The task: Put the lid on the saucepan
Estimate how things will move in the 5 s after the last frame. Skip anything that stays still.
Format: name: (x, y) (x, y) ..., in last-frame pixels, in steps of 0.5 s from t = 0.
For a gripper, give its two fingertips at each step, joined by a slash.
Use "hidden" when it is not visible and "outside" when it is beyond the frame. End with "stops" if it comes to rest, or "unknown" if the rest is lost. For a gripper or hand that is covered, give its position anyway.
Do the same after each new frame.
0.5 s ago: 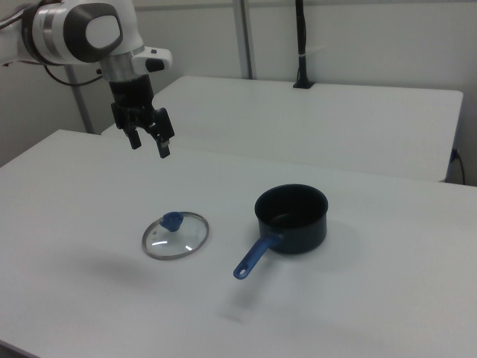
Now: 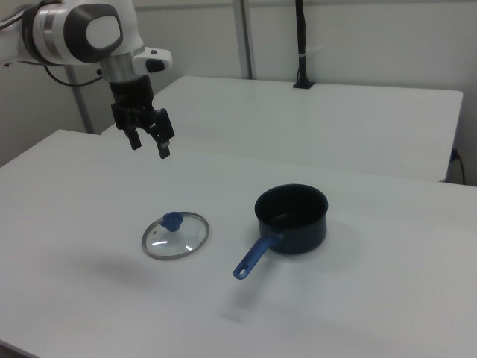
glass lid with blue knob: (176, 235) (176, 235) (176, 235) (176, 235) (177, 232) (181, 225) (224, 189) (257, 181) (274, 194) (288, 204) (288, 204)
gripper: (165, 156)/(139, 148) (176, 188)/(144, 185) (180, 217)/(150, 214) (184, 221)/(157, 218) (188, 223)/(160, 220) (185, 227)/(166, 225) (225, 180)/(206, 178) (292, 175)/(271, 173) (297, 191)/(276, 189) (299, 193)/(269, 190) (227, 151)/(199, 145)

